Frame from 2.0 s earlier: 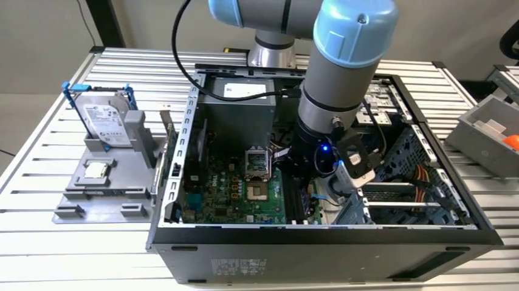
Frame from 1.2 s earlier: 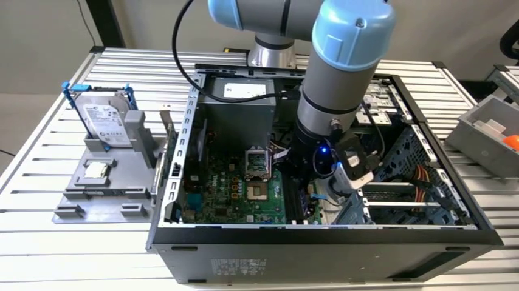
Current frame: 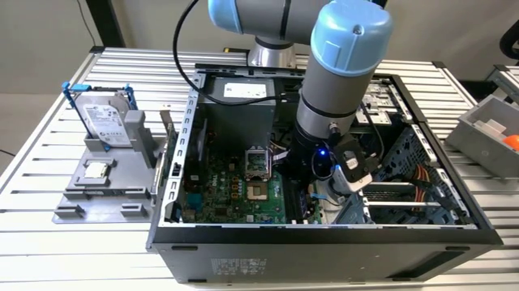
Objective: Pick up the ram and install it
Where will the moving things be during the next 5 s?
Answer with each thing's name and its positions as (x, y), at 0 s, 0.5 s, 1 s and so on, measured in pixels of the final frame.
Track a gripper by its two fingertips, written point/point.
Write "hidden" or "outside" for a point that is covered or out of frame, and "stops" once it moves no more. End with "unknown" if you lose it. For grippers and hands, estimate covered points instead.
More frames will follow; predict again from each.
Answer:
gripper: (324, 184)/(280, 184) (325, 182)/(280, 182) (328, 176)/(282, 175) (327, 174)/(285, 174) (305, 178)/(305, 178) stops

